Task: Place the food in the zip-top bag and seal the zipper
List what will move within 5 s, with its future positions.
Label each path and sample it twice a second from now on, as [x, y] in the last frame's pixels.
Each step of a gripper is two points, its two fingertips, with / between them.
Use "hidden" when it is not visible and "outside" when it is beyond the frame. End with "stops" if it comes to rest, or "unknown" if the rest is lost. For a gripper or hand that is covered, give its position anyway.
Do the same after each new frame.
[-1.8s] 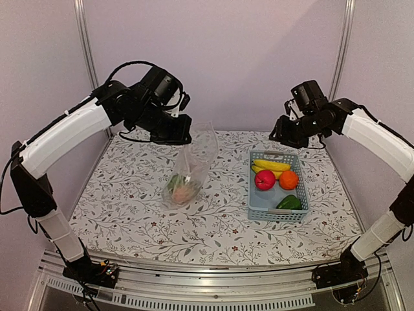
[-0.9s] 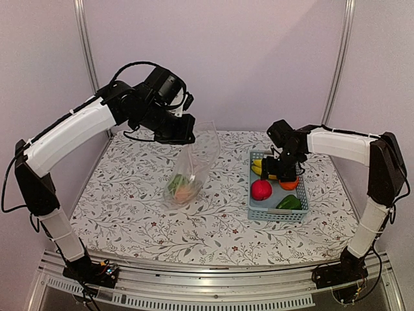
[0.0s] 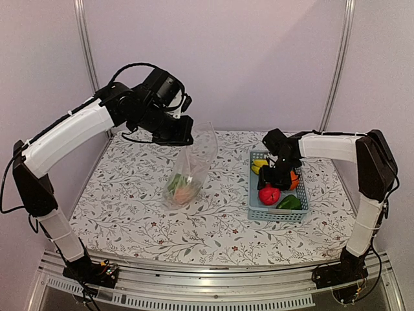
red apple: [269, 194] [266, 138] [223, 149] [195, 173] [195, 175] [195, 176] [197, 178] stops
carrot with green leaves: [183, 192] [183, 192] [192, 193] [192, 196] stops
robot's right gripper: [259, 188]/[274, 190] [253, 126]/[267, 132] [191, 117]/[211, 124] [213, 106]/[234, 113] [212, 145]/[224, 146] [215, 143]/[218, 144] [230, 127]/[244, 132] [277, 156]/[291, 158] [277, 172]/[294, 168] [277, 179]/[294, 174] [274, 181]/[288, 178]

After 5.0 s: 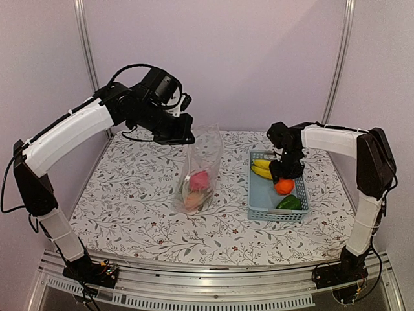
clear zip-top bag: [200, 168] [202, 168] [201, 171] [202, 169] [201, 170] [203, 171] [210, 169] [214, 168] [212, 168] stops
red apple: [199, 180] [201, 180] [201, 181] [202, 180] [203, 179] [207, 180] [215, 180] stops
orange: [284, 185] [247, 122] [209, 155] [196, 187] [194, 194] [197, 196] [205, 196] [207, 194] [205, 194] stops
yellow banana bunch: [270, 169] [270, 169] [270, 169] [270, 169] [270, 169] [270, 169] [270, 169] [270, 169] [270, 169] [270, 169] [274, 178]
carrot with green leaves: [193, 199] [193, 199] [193, 200] [192, 200] [193, 201] [196, 201] [203, 201] stops
robot's left gripper: [193, 141]/[193, 141] [194, 140]/[194, 140] [195, 141]/[195, 141] [194, 141]/[194, 141] [186, 141]/[197, 139] [187, 153]/[196, 153] [197, 154]/[197, 154] [200, 150]/[200, 150] [198, 149]/[198, 149] [197, 149]/[197, 149] [194, 149]/[194, 149]
robot's right gripper: [275, 182]/[289, 179] [236, 113]/[251, 116] [195, 134]/[215, 135] [213, 130]/[233, 132] [217, 148]/[218, 148] [218, 146]/[218, 146] [218, 140]/[228, 143] [271, 125]/[282, 131] [274, 154]/[283, 156] [270, 150]/[282, 152] [269, 167]/[284, 168]

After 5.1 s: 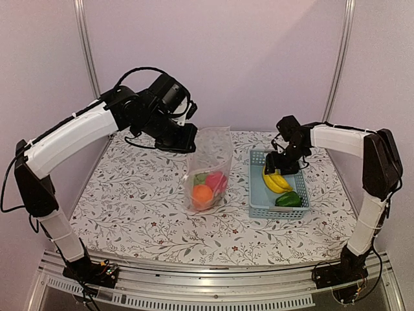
red apple: [216, 182] [216, 182] [216, 182] [216, 183] [216, 183] [216, 181] [216, 177] [216, 176] [215, 172] stops
yellow banana bunch: [275, 180] [273, 181] [273, 181] [279, 164] [260, 123] [228, 122] [211, 166] [209, 174] [204, 180] [202, 184] [202, 186]
robot's left gripper: [194, 149]/[194, 149] [195, 151]/[195, 151] [195, 151]/[195, 151] [196, 149]/[196, 149] [197, 148]/[197, 148] [197, 144]/[197, 144] [194, 143]/[194, 143] [195, 141]/[195, 141] [192, 143]/[200, 142] [188, 162]/[193, 162] [191, 159]/[193, 159]
robot's right gripper: [265, 173]/[280, 174] [267, 168]/[283, 168] [266, 177]/[277, 177] [276, 162]/[283, 163] [257, 110]/[262, 113] [215, 105]/[219, 109] [207, 120]/[219, 125] [228, 126]/[243, 131] [228, 143]/[228, 143] stops

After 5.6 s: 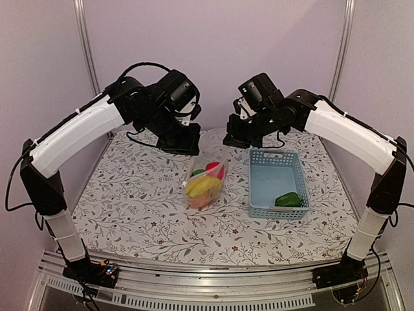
green bell pepper: [289, 201] [289, 201] [289, 201] [289, 201] [289, 201] [289, 201] [288, 201] [281, 198] [265, 189] [267, 190] [273, 201]
robot's left gripper: [194, 153]/[197, 153] [195, 145]/[205, 145] [183, 151]/[195, 151] [195, 156]/[195, 156] [198, 154]/[198, 154] [198, 153]/[198, 153] [197, 152]/[197, 152] [196, 148]/[196, 148] [196, 146]/[196, 146] [194, 148]/[194, 148] [193, 149]/[193, 149]
robot's right gripper: [224, 143]/[224, 143] [224, 144]/[224, 144] [223, 144]/[223, 144] [221, 144]/[226, 146] [258, 155]/[273, 160] [285, 194]/[299, 193] [284, 199]/[301, 196] [278, 198]/[295, 195] [260, 172]/[278, 172] [261, 170]/[277, 172] [269, 198]/[286, 202]

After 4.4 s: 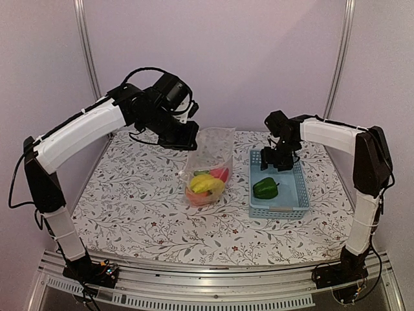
green bell pepper: [265, 189] [273, 200] [274, 206] [274, 206] [277, 197] [278, 191] [278, 196] [280, 199] [282, 199] [283, 200] [258, 135]
robot's left gripper: [195, 148]/[195, 148] [194, 149]/[194, 149] [192, 150]/[192, 150] [192, 151]/[192, 151] [193, 151]/[193, 151] [193, 152]/[193, 152] [193, 153]/[194, 153] [193, 156]/[194, 156] [194, 156]/[194, 156] [194, 153]/[195, 153] [197, 152]/[198, 152]
robot's right gripper: [262, 169]/[278, 170] [267, 198]/[283, 202] [272, 185]/[289, 188] [273, 205]/[291, 205] [273, 190]/[290, 192] [269, 168]/[286, 171] [262, 180]/[280, 183] [270, 184]/[290, 185] [271, 195]/[289, 194] [276, 196]/[289, 196] [254, 129]/[267, 134]

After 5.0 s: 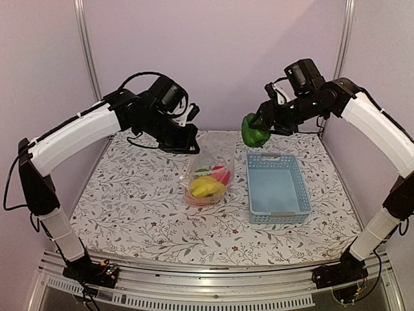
clear zip-top bag: [210, 169] [211, 169] [212, 170] [212, 172] [213, 176] [213, 177] [213, 182] [211, 185] [209, 187] [204, 188] [199, 191]
red apple: [221, 176] [221, 176] [221, 177] [221, 178] hidden hidden hidden [221, 205] [219, 208] [214, 211] [210, 214]
orange: [197, 192] [197, 192] [197, 190] [197, 189] [197, 187] [196, 189] [194, 193] [186, 197] [182, 200] [177, 205] [172, 210]
yellow banana bunch: [207, 187] [208, 186] [208, 186] [208, 187] [210, 188] [210, 191] [202, 191] [197, 197] [197, 199] [195, 201] [191, 204]
green bell pepper: [256, 130] [222, 128] [225, 150] [227, 169] hidden hidden [228, 188] [225, 193] [223, 193] [219, 194] [214, 196]
carrot with green leaves: [200, 200] [201, 199] [201, 198] [201, 198] [201, 199] [201, 201] [196, 205] [189, 212] [184, 217] [179, 223] [175, 227]
robot's left gripper: [198, 152]/[198, 152] [200, 150]/[200, 150] [200, 147]/[201, 147] [206, 144]/[207, 144] [211, 142]/[211, 142] [201, 135]/[211, 135] [155, 159]/[163, 163] [171, 164]/[176, 170] [182, 168]/[182, 168] [179, 162]/[179, 162] [170, 166]/[170, 166]
robot's right gripper: [251, 126]/[263, 131] [218, 124]/[230, 129] [216, 122]/[234, 129] [217, 162]/[229, 155] [211, 191]/[221, 172] [206, 176]/[207, 175] [199, 175]/[199, 175] [195, 171]/[195, 171] [194, 171]/[195, 170] [183, 159]/[192, 143] [172, 165]/[179, 147]

